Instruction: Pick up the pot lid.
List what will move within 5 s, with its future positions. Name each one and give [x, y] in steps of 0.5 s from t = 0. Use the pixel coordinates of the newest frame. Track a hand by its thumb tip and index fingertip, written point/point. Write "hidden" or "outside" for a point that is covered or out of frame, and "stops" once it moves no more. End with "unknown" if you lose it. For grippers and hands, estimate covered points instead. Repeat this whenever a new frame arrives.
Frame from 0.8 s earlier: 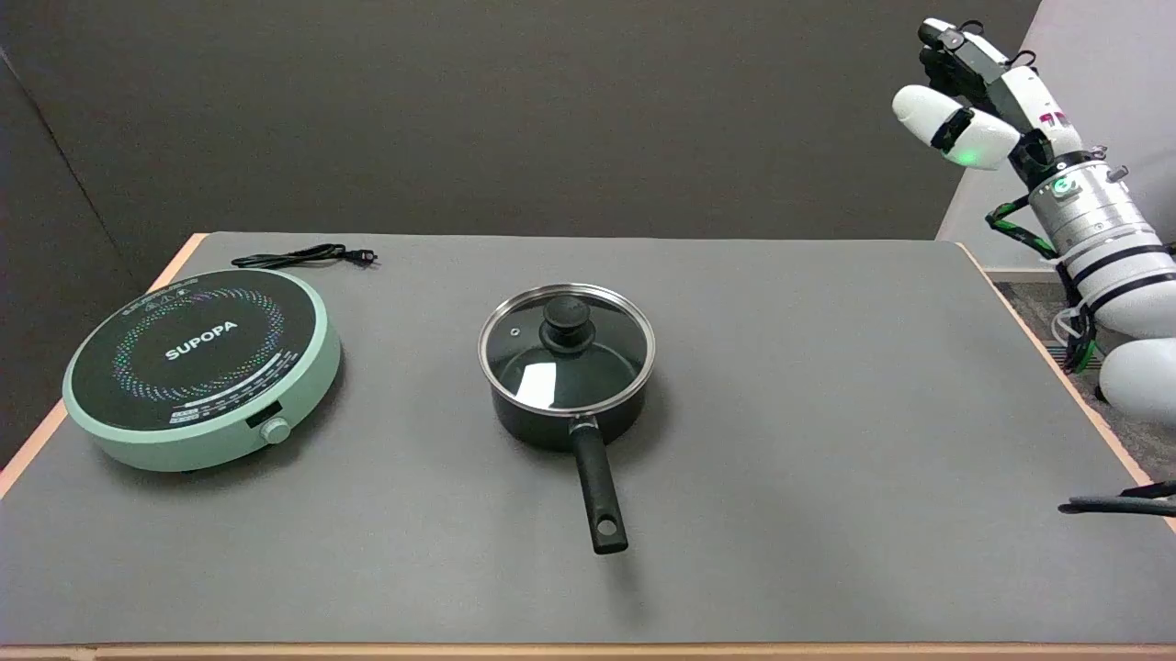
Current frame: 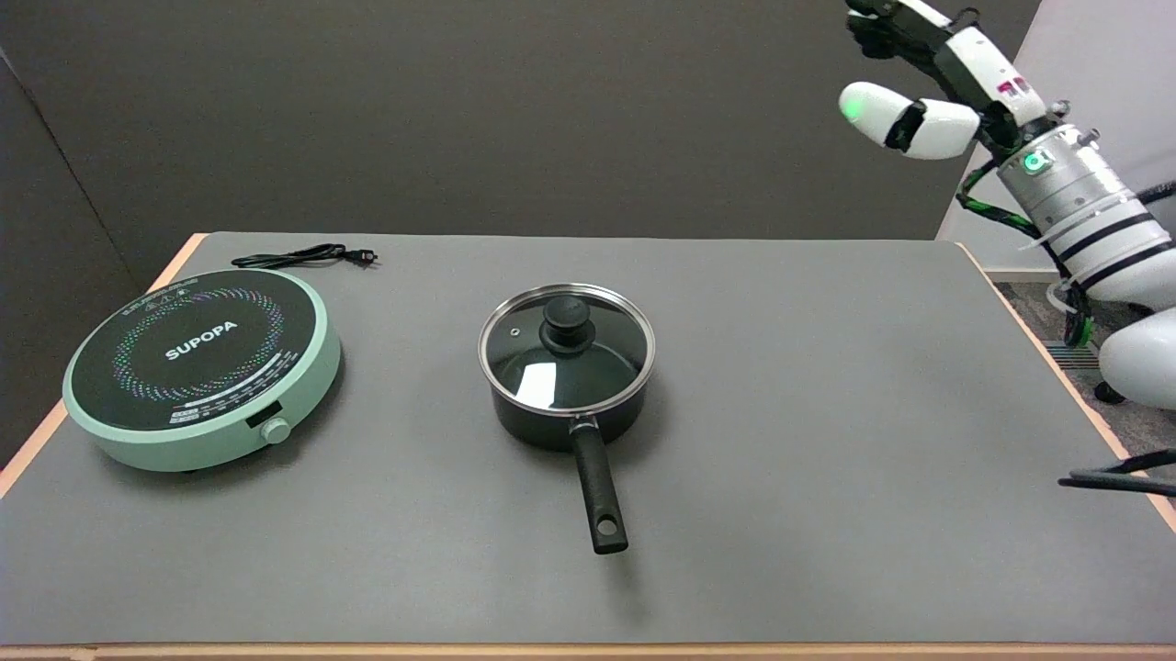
white five-fingered robot hand: [845, 97]/[851, 0] [750, 148]/[722, 21] [652, 250]/[597, 127] [602, 303]/[527, 211] [568, 340]/[492, 276] [559, 351]/[481, 300] [569, 349]/[497, 302] [582, 344]/[520, 300] [589, 342]/[531, 300] [586, 344]/[525, 300] [582, 347]/[520, 303]

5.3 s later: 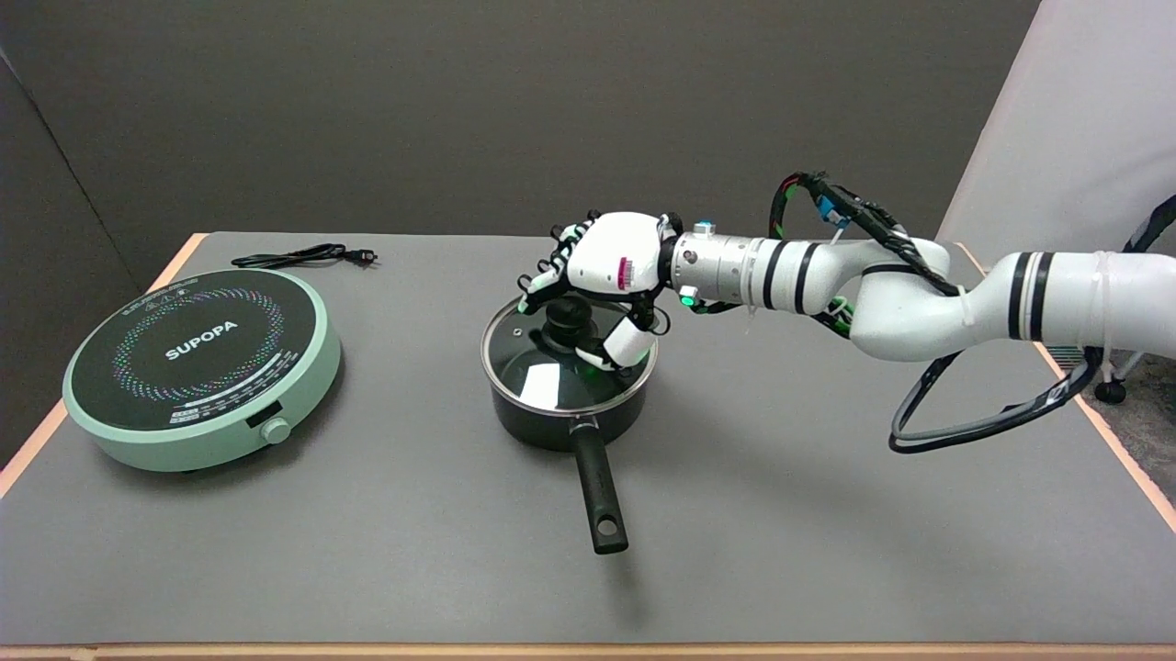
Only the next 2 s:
glass pot lid with black knob: [570, 347] [570, 345] [568, 334] [565, 320] [583, 282]
white five-fingered robot hand: [577, 351]/[522, 310] [574, 349]/[534, 319] [568, 344]/[549, 326] [568, 334]/[551, 318] [588, 300]/[575, 282]

